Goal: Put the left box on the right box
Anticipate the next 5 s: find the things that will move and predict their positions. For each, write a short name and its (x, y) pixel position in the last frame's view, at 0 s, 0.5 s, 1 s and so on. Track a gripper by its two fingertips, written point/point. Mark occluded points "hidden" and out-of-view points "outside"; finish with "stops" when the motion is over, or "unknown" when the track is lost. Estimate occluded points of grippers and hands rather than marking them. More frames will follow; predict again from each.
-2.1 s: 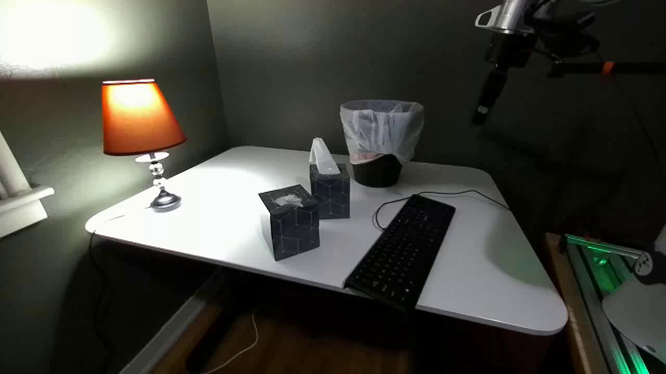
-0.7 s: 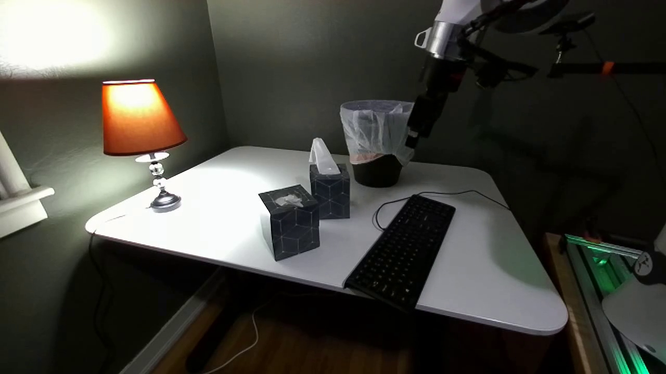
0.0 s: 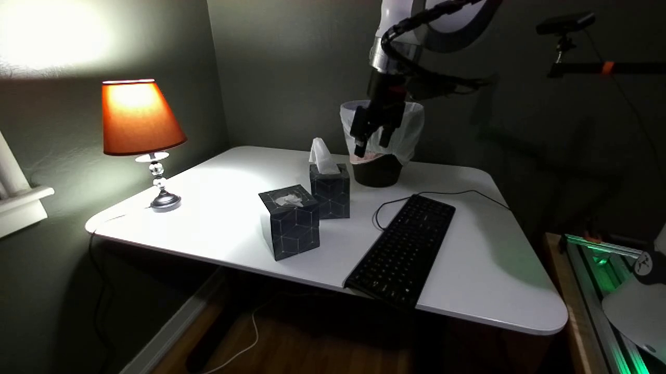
dark patterned tissue box: (290, 221) (290, 221) (290, 221) (290, 221) (290, 221) (290, 221) (290, 221) (290, 221) (288, 221) (281, 220) (276, 209)
gripper: (382, 146)/(360, 156) (375, 147)/(352, 156) (357, 147)/(329, 148) (343, 164)/(315, 165) (333, 178)/(305, 182) (322, 184)/(293, 189) (320, 189)/(291, 195) (314, 195)/(291, 200) (305, 199)/(296, 201) (301, 202)/(300, 202) (298, 195)/(296, 195)

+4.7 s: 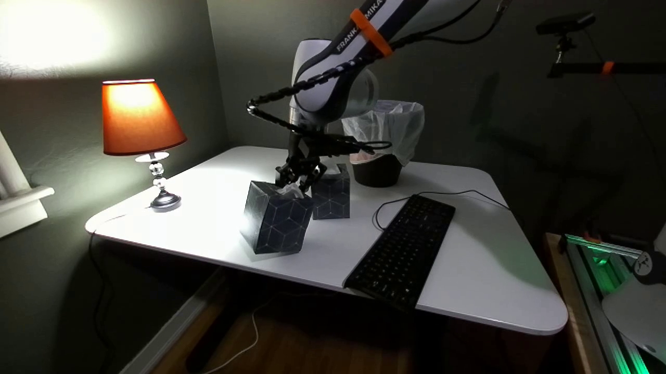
dark patterned tissue box: (277, 216) (276, 201) (283, 167) (305, 133) (323, 126) (334, 126) (338, 131) (336, 137) (334, 142) (331, 146) (328, 150)
gripper: (300, 200)/(298, 200) (298, 187)/(297, 187) (308, 155)/(306, 155) (329, 121)/(328, 121) (348, 111)/(347, 111) (357, 114)/(356, 114) (362, 119)/(360, 119) (359, 124)/(358, 124) (356, 130)/(354, 130) (352, 133)/(350, 133) (354, 131)/(339, 133)

